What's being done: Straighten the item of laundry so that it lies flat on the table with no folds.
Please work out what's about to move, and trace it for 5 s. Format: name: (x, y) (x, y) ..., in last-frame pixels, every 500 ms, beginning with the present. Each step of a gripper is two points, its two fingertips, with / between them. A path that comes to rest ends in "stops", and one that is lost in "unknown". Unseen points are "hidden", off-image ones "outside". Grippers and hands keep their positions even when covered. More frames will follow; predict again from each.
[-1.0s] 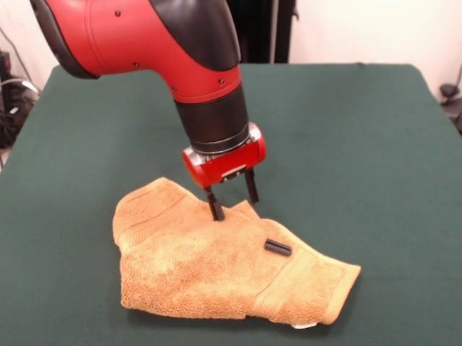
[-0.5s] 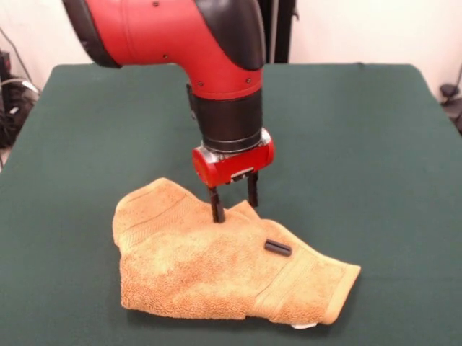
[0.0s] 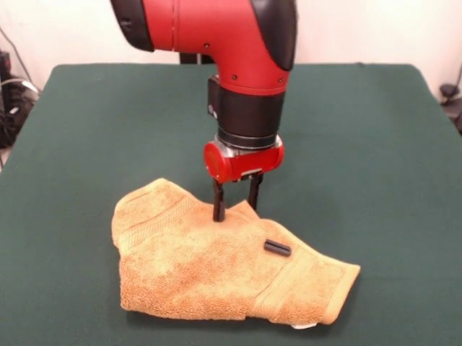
orange towel: (223, 260) (222, 260) (218, 259) (217, 259) (217, 259) (217, 260) (217, 261) (217, 262) (217, 263) (217, 264) (218, 277)
small black plastic piece: (278, 248) (276, 247) (271, 244) (271, 244) (270, 246) (269, 248) (269, 249) (268, 251) (267, 251) (268, 253) (271, 269)
red robot gripper with black fingers: (219, 220)/(251, 210) (209, 218)/(245, 207) (206, 219)/(217, 208) (204, 221)/(217, 208) (204, 222)/(214, 210) (204, 223)/(214, 213) (203, 225)/(214, 216) (202, 227)/(213, 217) (202, 228)/(212, 218) (203, 229)/(214, 219) (209, 238)/(221, 228)

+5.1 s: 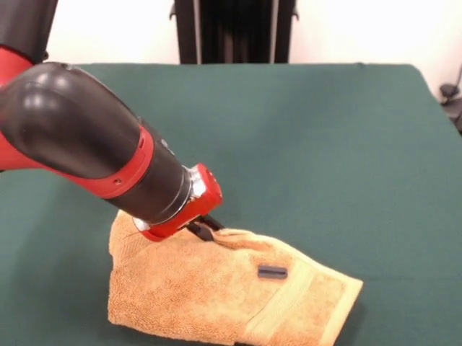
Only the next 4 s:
orange towel: (219, 280) (220, 299) (210, 312) (185, 323) (105, 330) (85, 327) (97, 323) (101, 322) (101, 322)
small black plastic piece: (272, 272) (276, 291) (269, 301) (247, 307) (172, 293) (153, 288) (164, 289) (168, 290) (168, 290)
red robot gripper with black fingers: (211, 240)/(222, 230) (215, 254)/(226, 242) (204, 266)/(215, 254) (171, 283)/(182, 271) (79, 306)/(92, 292) (57, 302)/(71, 287) (63, 285)/(106, 268) (89, 279)/(141, 262) (107, 266)/(157, 249)

